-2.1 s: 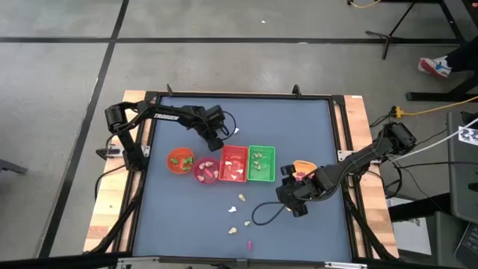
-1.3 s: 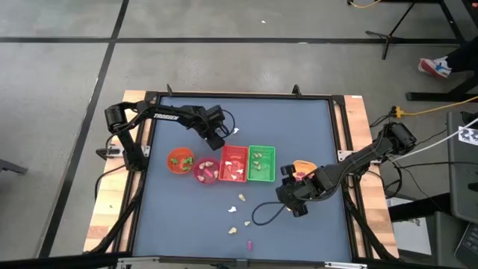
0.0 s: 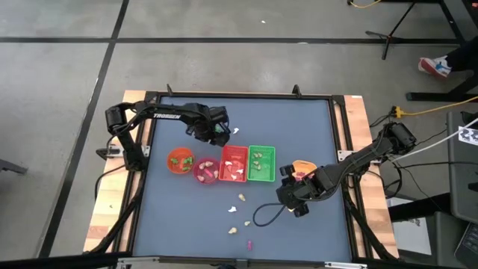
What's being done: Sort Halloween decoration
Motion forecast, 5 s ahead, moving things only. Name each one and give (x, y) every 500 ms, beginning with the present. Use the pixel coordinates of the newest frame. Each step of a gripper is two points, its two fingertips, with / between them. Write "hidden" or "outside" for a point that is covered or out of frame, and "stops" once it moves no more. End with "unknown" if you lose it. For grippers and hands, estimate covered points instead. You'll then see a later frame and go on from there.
robot's left gripper: (209, 142)/(215, 144) (209, 141)/(215, 142) (208, 142)/(214, 142) (208, 141)/(214, 141) (209, 143)/(215, 143) (210, 143)/(214, 143) (211, 143)/(213, 143) (211, 142)/(213, 142) (212, 141)/(213, 141) (226, 149)/(228, 149) (233, 160)/(234, 162)

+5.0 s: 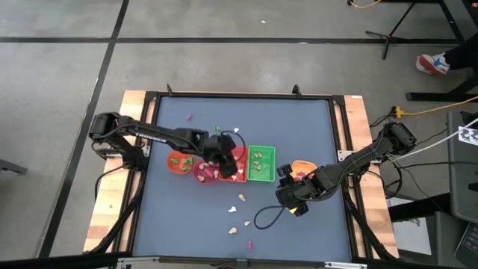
robot's left gripper: (233, 160)/(234, 162) (233, 160)/(235, 165) (232, 149)/(236, 157) (229, 128)/(233, 136) (220, 119)/(223, 126) (203, 128)/(203, 136) (206, 127)/(205, 135) (205, 131)/(204, 139) (205, 133)/(204, 140) stops

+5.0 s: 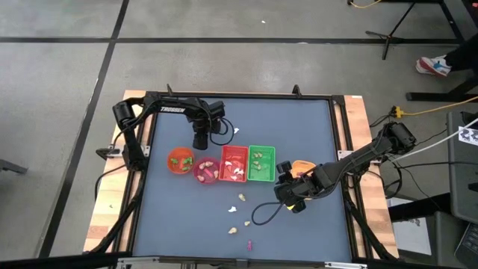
robot's left gripper: (204, 135)/(204, 139) (205, 136)/(204, 140) (207, 136)/(206, 140) (205, 143)/(205, 147) (206, 161)/(206, 165) (207, 171)/(207, 175) (209, 163)/(209, 172) (211, 161)/(210, 171) (214, 162)/(214, 171) stops
robot's right gripper: (279, 191)/(276, 184) (279, 191)/(276, 184) (279, 191)/(276, 184) (278, 191)/(276, 184) (277, 191)/(275, 185) (277, 191)/(275, 185) (269, 196)/(267, 189) (254, 223)/(251, 216) (249, 230)/(246, 224) (247, 228)/(244, 222) (246, 227)/(243, 221)

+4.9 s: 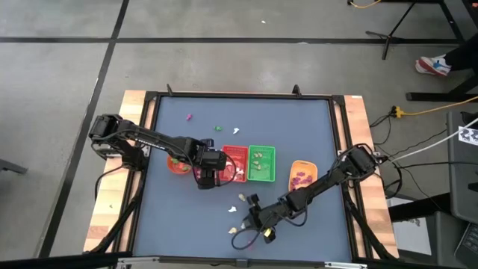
small beige figure: (244, 226) (243, 226) (243, 226) (243, 226) (243, 227) (243, 227) hidden hidden hidden (261, 167) (260, 167)
robot's right gripper: (246, 227)/(243, 220) (243, 229)/(240, 223) (242, 232)/(239, 226) (243, 230)/(240, 224) (244, 230)/(241, 224) (243, 229)/(241, 226) (243, 229)/(242, 226) (248, 220)/(247, 217) (258, 181)/(258, 178) (259, 174)/(259, 168) (260, 178)/(258, 168)

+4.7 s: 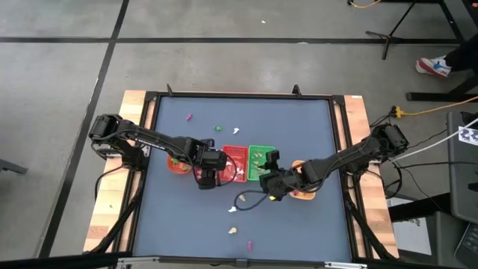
robot's left gripper: (216, 162)/(215, 171) (221, 163)/(221, 172) (236, 179)/(235, 189) (236, 205)/(234, 216) (238, 210)/(237, 221) (238, 204)/(238, 214) (234, 203)/(235, 213) (234, 205)/(235, 212) stops

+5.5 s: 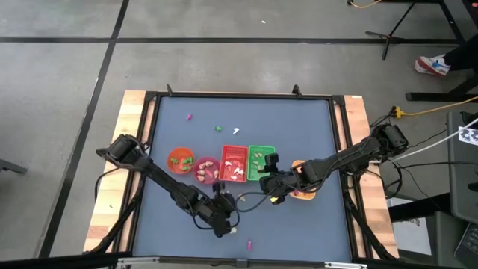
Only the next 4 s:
robot's left gripper: (236, 204)/(237, 210) (234, 208)/(234, 213) (234, 207)/(235, 213) (236, 207)/(236, 216) (235, 208)/(236, 214) (235, 210)/(236, 212) (237, 211)/(238, 213) (241, 207)/(242, 209) (244, 183)/(244, 185)

